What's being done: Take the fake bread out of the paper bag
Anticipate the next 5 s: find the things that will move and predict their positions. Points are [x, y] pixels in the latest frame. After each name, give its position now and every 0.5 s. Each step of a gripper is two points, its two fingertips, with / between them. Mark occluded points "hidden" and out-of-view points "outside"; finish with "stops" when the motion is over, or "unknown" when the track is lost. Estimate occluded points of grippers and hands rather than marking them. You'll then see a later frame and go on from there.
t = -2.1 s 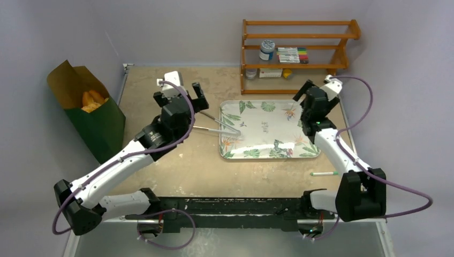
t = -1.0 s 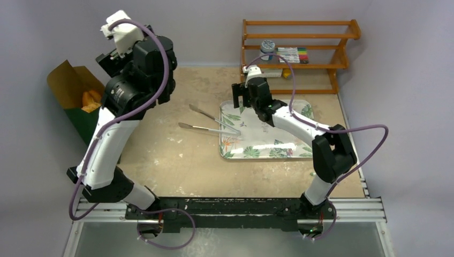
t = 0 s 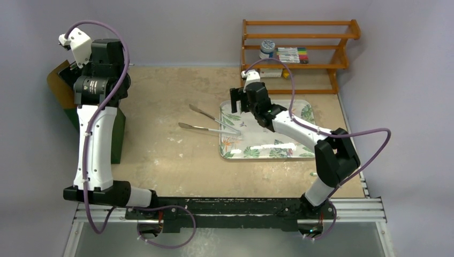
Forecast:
green paper bag: [90, 112] [90, 112] [91, 112] [96, 112] [121, 112] [146, 113] [169, 115] [171, 120] [163, 126] [166, 127] [165, 130]
metal tongs: [211, 124] [211, 124] [211, 124] [212, 123] [214, 121] [217, 120] [229, 124] [239, 133] [242, 138] stops
robot's left gripper: [78, 89]/[101, 72] [87, 91]/[108, 76] [104, 94]/[113, 88] [114, 90]/[114, 90] [136, 97]/[136, 97] [168, 99]/[168, 99] [205, 107]/[205, 107] [208, 125]/[208, 125] [201, 132]/[202, 132] [205, 133]/[208, 133] [206, 139]/[212, 138]
robot's right gripper: [232, 102]/[251, 98] [232, 106]/[250, 101] [224, 118]/[240, 110] [218, 123]/[234, 114] [222, 123]/[227, 120] [227, 123]/[227, 123] [241, 127]/[241, 127] [251, 137]/[251, 137] [248, 145]/[255, 144] [245, 141]/[258, 139] [242, 144]/[255, 140]

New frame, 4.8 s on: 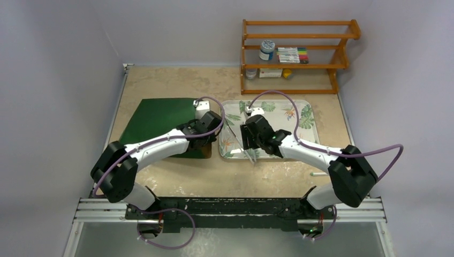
metal tongs: [242, 138] [242, 138] [242, 138] [242, 135] [244, 130] [242, 140] [237, 149] [224, 153] [213, 155] [210, 157] [206, 157]
robot's left gripper: [205, 136]/[210, 135] [208, 139]/[214, 138] [223, 120]/[229, 119] [170, 120]/[175, 114] [147, 136]/[151, 129] [128, 146]/[130, 139] [113, 151]/[114, 142] [104, 157]/[105, 148] [114, 167]/[115, 159] [124, 169]/[123, 161] [129, 154]/[129, 148]
robot's right gripper: [244, 143]/[256, 140] [240, 146]/[255, 142] [240, 147]/[252, 144] [241, 145]/[250, 142] [243, 138]/[251, 135] [244, 147]/[252, 144] [241, 161]/[248, 157] [227, 170]/[234, 165] [214, 162]/[220, 157] [212, 164]/[218, 158] [209, 166]/[214, 161]

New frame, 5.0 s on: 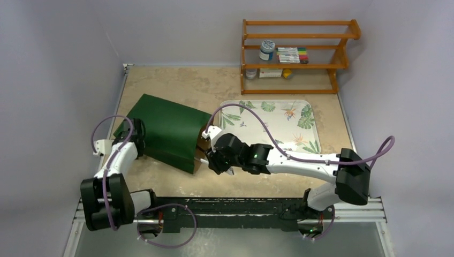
green paper bag: [165, 132] [169, 129] [172, 126] [172, 125] [170, 125] stops
metal tongs: [206, 157] [205, 154] [204, 151] [203, 147] [202, 144] [199, 143] [196, 144] [198, 149] [199, 153] stops
robot's left gripper: [129, 156]/[128, 150] [134, 137]/[134, 132] [131, 133]/[131, 128] [131, 135]/[132, 130] [133, 136]/[133, 131] [134, 135]/[135, 131] [136, 135]/[136, 131] [139, 133]/[139, 130] stops
robot's right gripper: [209, 166]/[215, 161] [207, 163]/[212, 158] [207, 160]/[214, 156] [208, 157]/[214, 152] [206, 149]/[212, 144] [202, 147]/[207, 142] [197, 149]/[205, 141] [192, 148]/[201, 140] [194, 162]/[207, 149] [196, 163]/[209, 151] [200, 158]/[203, 155]

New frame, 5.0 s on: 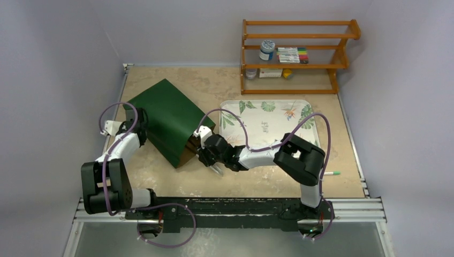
metal tongs: [198, 153] [204, 154] [207, 154] [202, 154] [198, 151] [197, 146] [198, 143] [197, 143] [194, 145] [192, 145] [190, 143]
robot's right gripper: [200, 158]/[203, 155] [203, 159]/[207, 156] [210, 160]/[214, 157] [201, 163]/[209, 155] [199, 154]/[208, 147] [194, 145]/[204, 137] [195, 146]/[205, 137] [198, 150]/[208, 140] [196, 154]/[204, 146] [194, 152]/[201, 146] [193, 151]/[200, 144]

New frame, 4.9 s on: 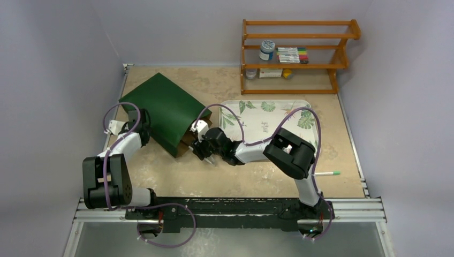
metal tongs: [190, 143] [191, 142] [198, 142] [199, 144] [199, 147] [198, 149] [197, 151] [195, 147] [194, 141] [192, 139] [189, 138]
robot's right gripper: [193, 151]/[200, 144] [194, 149]/[198, 144] [200, 148]/[204, 144] [203, 150]/[208, 146] [193, 158]/[201, 151] [193, 156]/[198, 152] [197, 156]/[198, 155] [197, 159]/[204, 154] [198, 148]/[205, 143] [196, 148]/[202, 142] [191, 149]/[198, 143]

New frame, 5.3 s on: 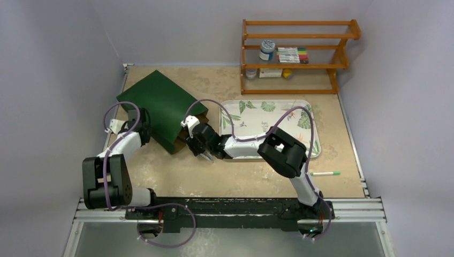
green paper bag: [162, 111] [162, 109] [163, 109] [163, 109] [165, 108] [167, 107] [168, 107] stops
orange fake bread: hidden hidden hidden [182, 125] [194, 132] [207, 131] [222, 118] [242, 118] [259, 126] stops
metal tongs: [188, 138] [189, 137] [195, 138] [208, 148] [220, 157] [232, 159] [241, 152] [256, 145] [268, 137] [258, 129] [240, 139]
robot's left gripper: [146, 136]/[147, 133] [146, 137]/[147, 134] [146, 132]/[146, 130] [147, 129]/[148, 126] [148, 127]/[149, 124] [149, 124]/[149, 121] stops
robot's right gripper: [190, 147]/[197, 141] [190, 144]/[193, 142] [198, 146]/[201, 143] [211, 156]/[214, 153] [223, 166]/[226, 164] [234, 164]/[238, 163] [240, 156]/[244, 155] [251, 145]/[255, 147] [266, 141]/[268, 144] [256, 131]/[259, 133] [239, 148]/[243, 148]

